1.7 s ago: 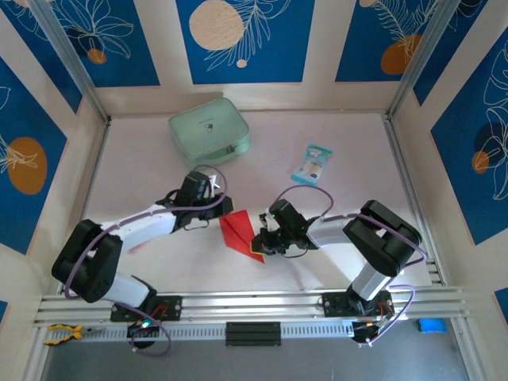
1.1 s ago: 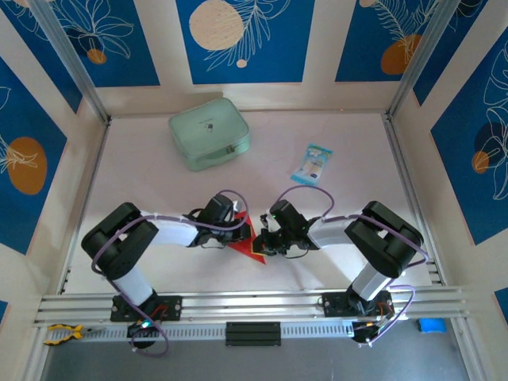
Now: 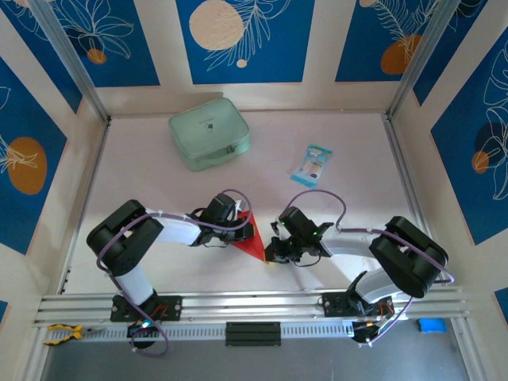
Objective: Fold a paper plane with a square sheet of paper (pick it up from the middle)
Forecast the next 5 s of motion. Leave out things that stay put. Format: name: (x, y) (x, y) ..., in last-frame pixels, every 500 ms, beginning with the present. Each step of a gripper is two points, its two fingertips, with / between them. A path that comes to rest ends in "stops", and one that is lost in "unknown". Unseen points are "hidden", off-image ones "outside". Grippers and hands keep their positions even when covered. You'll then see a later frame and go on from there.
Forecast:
robot's left gripper: (253, 234)/(253, 234) (253, 234)/(253, 234) (253, 234)/(253, 234) (253, 234)/(254, 234) (254, 233)/(254, 233) (253, 234)/(253, 234) (255, 242)/(256, 242) (250, 235)/(250, 235) (235, 216)/(235, 216) (238, 212)/(241, 211) (244, 226)/(245, 226)
robot's right gripper: (266, 259)/(267, 259) (272, 261)/(272, 261) (265, 260)/(266, 260) (273, 259)/(273, 259) (258, 246)/(258, 246) (259, 249)/(260, 249) (260, 249)/(260, 249) (260, 249)/(260, 249) (260, 249)/(260, 249) (261, 250)/(261, 250) (264, 251)/(264, 251)

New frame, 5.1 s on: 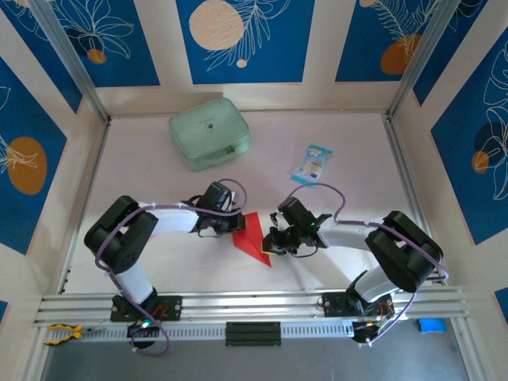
red folded paper: (250, 237) (251, 237) (252, 237) (253, 237) (253, 237) (253, 236) (252, 236) (253, 236) (253, 236) (254, 234) (263, 224)
robot's left gripper: (244, 226)/(245, 226) (245, 226)/(245, 226) (246, 226)/(246, 226) (246, 226)/(247, 226) (247, 226)/(247, 226) (246, 225)/(246, 225) (246, 225)/(246, 225) (246, 225)/(246, 225) (246, 225)/(246, 225) (245, 224)/(247, 223) (240, 211)/(246, 210)
robot's right gripper: (263, 250)/(263, 250) (258, 253)/(258, 253) (269, 263)/(269, 263) (277, 268)/(277, 268) (276, 264)/(280, 265) (274, 264)/(280, 267) (271, 262)/(276, 265) (269, 258)/(274, 261) (266, 252)/(271, 254) (269, 252)/(271, 253) (277, 246)/(277, 246)

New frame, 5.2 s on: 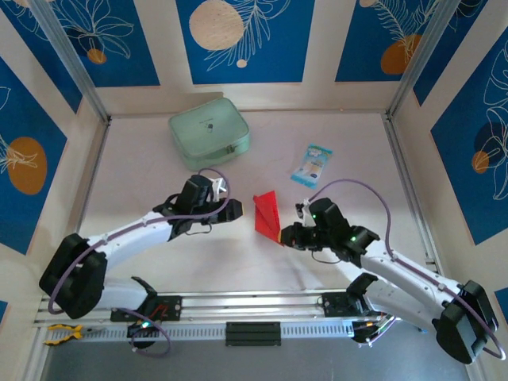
red folded paper: (268, 218) (292, 202) (284, 210) (275, 217) (267, 222) (262, 225) stops
robot's left gripper: (235, 211)/(242, 209) (221, 209)/(229, 208) (204, 208)/(215, 207) (188, 211)/(200, 208) (183, 211)/(196, 208) (198, 217)/(209, 214) (206, 214)/(216, 212) (211, 216)/(221, 213) (226, 218)/(232, 216) (252, 213)/(254, 213) (253, 222)/(254, 221)
robot's right gripper: (280, 237)/(281, 237) (301, 225)/(301, 226) (302, 222)/(302, 222) (291, 231)/(292, 231) (259, 246)/(264, 242) (268, 233)/(272, 233) (259, 239)/(262, 240) (256, 239)/(258, 241) (264, 222)/(267, 225) (282, 229)/(285, 231) (278, 230)/(283, 234)

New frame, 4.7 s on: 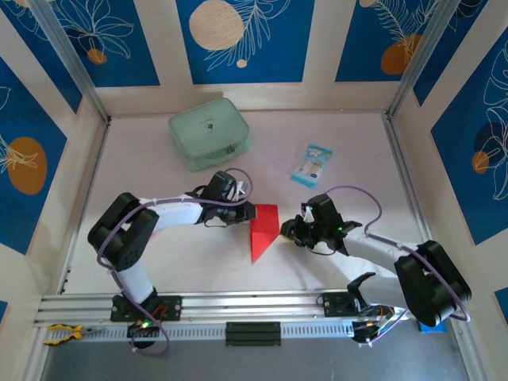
robot's right gripper: (281, 232)/(285, 235) (277, 230)/(283, 234) (273, 225)/(279, 231) (271, 219)/(277, 224) (269, 217)/(274, 221) (268, 218)/(273, 222) (267, 216)/(272, 220) (268, 217)/(273, 221) (265, 216)/(270, 219) (271, 225)/(271, 225) (269, 232)/(270, 233)

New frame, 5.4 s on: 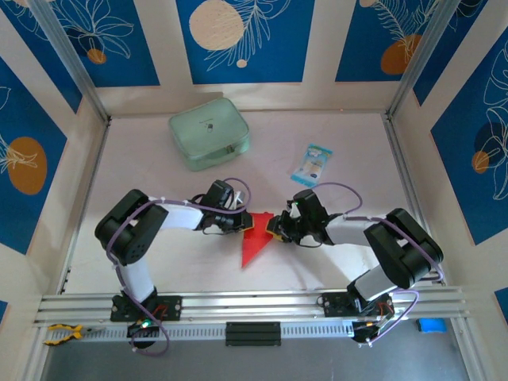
red folded paper: (256, 235) (256, 235) (256, 235) (256, 235) (258, 233) (265, 226) stops
robot's left gripper: (253, 226)/(253, 226) (254, 226)/(254, 226) (254, 226)/(254, 226) (254, 226)/(254, 226) (253, 225)/(255, 225) (253, 228)/(260, 230) (256, 240)/(267, 248) (254, 240)/(261, 247) (255, 241)/(259, 245) stops
robot's right gripper: (267, 229)/(271, 232) (265, 226)/(269, 229) (265, 226)/(269, 229) (265, 224)/(269, 228) (266, 226)/(266, 226) (277, 220)/(277, 221) (278, 222)/(278, 222) (277, 222)/(277, 223) (277, 222)/(277, 223) (277, 220)/(278, 222) (288, 213)/(294, 221)

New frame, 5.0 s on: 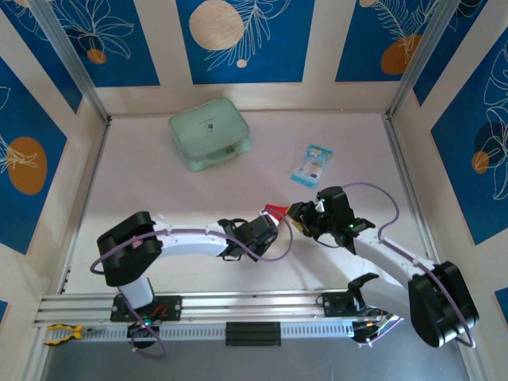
robot's left gripper: (257, 241)/(257, 242) (258, 244)/(258, 244) (263, 243)/(264, 243) (270, 244)/(270, 244) (273, 243)/(273, 243) (274, 241)/(274, 241) (272, 241)/(272, 241) (272, 241)/(272, 241) (272, 241)/(272, 241) (271, 241)/(272, 241) (267, 242)/(270, 242)
robot's right gripper: (288, 213)/(294, 221) (294, 216)/(300, 225) (288, 220)/(293, 226) (279, 225)/(282, 228) (274, 224)/(277, 226) stops

